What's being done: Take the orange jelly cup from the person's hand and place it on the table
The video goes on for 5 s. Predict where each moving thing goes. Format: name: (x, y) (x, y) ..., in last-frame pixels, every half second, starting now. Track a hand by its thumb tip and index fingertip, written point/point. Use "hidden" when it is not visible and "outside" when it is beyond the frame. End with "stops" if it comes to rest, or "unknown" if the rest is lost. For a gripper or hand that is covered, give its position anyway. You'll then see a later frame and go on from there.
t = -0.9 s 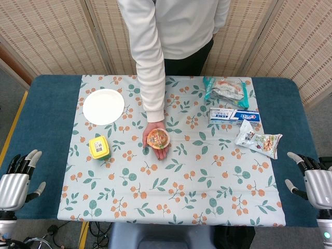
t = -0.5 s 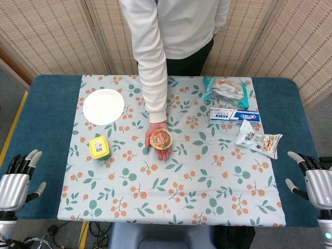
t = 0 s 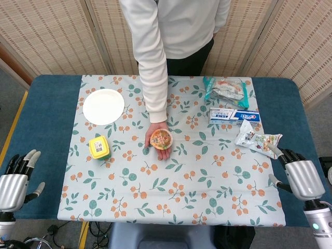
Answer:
orange jelly cup: (161, 139) (162, 140) (162, 140) (162, 140) (161, 140) (160, 141) (159, 142) (159, 141) (175, 133) (199, 139) (205, 147)
left robot hand: (44, 183)/(40, 152) (40, 185)/(36, 154) (37, 187)/(33, 155) (35, 188)/(30, 157) (31, 190)/(25, 159) (30, 191)/(23, 160) (29, 192)/(22, 161) (28, 192)/(21, 161) (30, 191)/(23, 160) (34, 190)/(28, 158) (36, 189)/(30, 158)
right robot hand: (270, 175)/(268, 145) (227, 165)/(213, 134) (198, 157)/(176, 130) (176, 154)/(155, 129) (168, 153)/(147, 127) (164, 153)/(146, 129) (162, 153)/(148, 134) (161, 152)/(150, 134) (178, 145)/(167, 125) (202, 151)/(190, 131) (207, 157)/(195, 138)
person's hand: (146, 147)/(161, 158) (146, 147)/(161, 158) (145, 146)/(161, 158) (145, 146)/(161, 159) (145, 146)/(161, 159) (144, 146)/(160, 159) (143, 146)/(159, 160) (141, 146)/(159, 160) stops

